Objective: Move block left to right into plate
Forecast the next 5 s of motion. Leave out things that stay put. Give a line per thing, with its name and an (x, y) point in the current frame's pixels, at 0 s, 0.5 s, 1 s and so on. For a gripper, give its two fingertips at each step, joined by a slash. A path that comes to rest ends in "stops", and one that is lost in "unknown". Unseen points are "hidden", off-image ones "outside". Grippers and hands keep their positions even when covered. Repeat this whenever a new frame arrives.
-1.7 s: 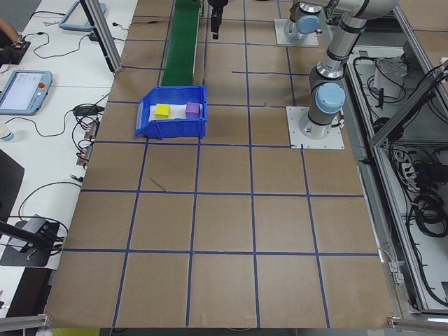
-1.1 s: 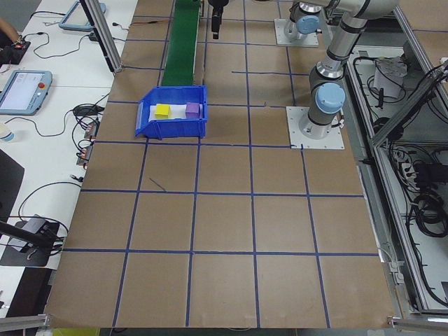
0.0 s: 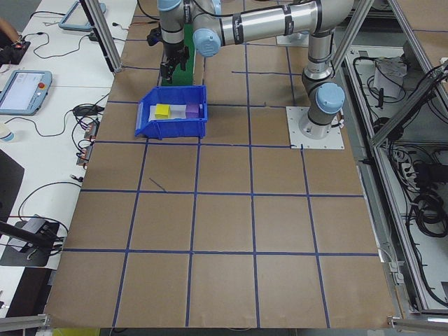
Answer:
yellow block: (162, 112) (162, 112) (162, 112) (162, 112) (162, 101) (163, 91) (169, 82) (174, 74) (178, 71) (179, 70) (179, 65)
robot's left gripper: (169, 83)/(182, 72) (157, 99)/(175, 92) (152, 108)/(171, 105) (156, 115)/(171, 113) (159, 115)/(166, 114) (160, 89)/(169, 89) (173, 72)/(179, 72) (173, 72)/(184, 72) (169, 69)/(186, 70) (167, 66)/(183, 67) (165, 78)/(184, 74)

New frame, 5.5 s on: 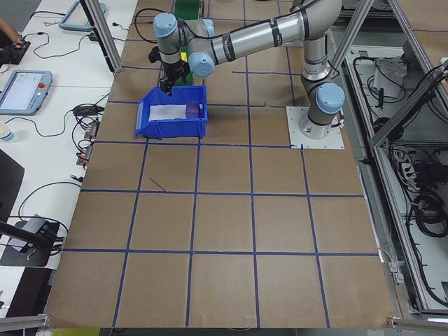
yellow block: (180, 60) (181, 56) (181, 51) (182, 47) (182, 44) hidden hidden hidden hidden hidden hidden
purple block: (193, 111) (193, 111) (193, 111) (193, 111) (193, 111) (189, 102) (182, 88) (176, 73) (177, 73) (178, 72) (178, 68)
robot's left gripper: (170, 95)/(184, 83) (182, 107)/(191, 93) (184, 111)/(193, 97) (185, 114)/(193, 101) (189, 114)/(192, 107) (180, 111)/(184, 105) (170, 92)/(174, 86) (170, 71)/(174, 67) (172, 75)/(177, 66) (173, 74)/(180, 62) (181, 58)/(188, 46)

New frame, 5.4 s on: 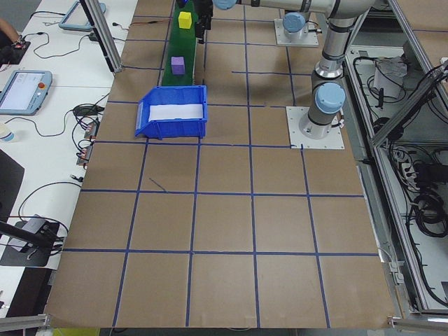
yellow block: (185, 20) (185, 16) (186, 13) (186, 10) (186, 8) hidden hidden hidden hidden hidden hidden
purple block: (178, 65) (178, 61) (179, 57) (180, 52) (180, 48) (181, 44) (181, 41) (181, 37) (182, 33) (183, 30) (183, 26)
robot's left gripper: (201, 43)/(207, 31) (218, 36)/(222, 23) stops
robot's right gripper: outside outside (180, 0)/outside (182, 8)/(186, 4) (184, 12)/(185, 10) (193, 1)/outside outside outside outside outside outside

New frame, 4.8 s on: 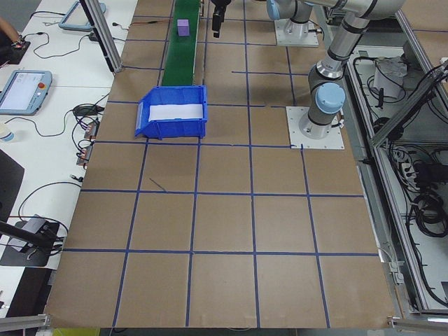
purple block: (183, 27) (184, 24) (184, 21) (184, 17) (185, 14) (186, 11) (186, 7) hidden hidden hidden hidden
robot's right gripper: outside outside outside outside (183, 2)/outside (183, 9)/(183, 4) (187, 13)/(187, 12) (189, 3)/(189, 2) outside outside outside

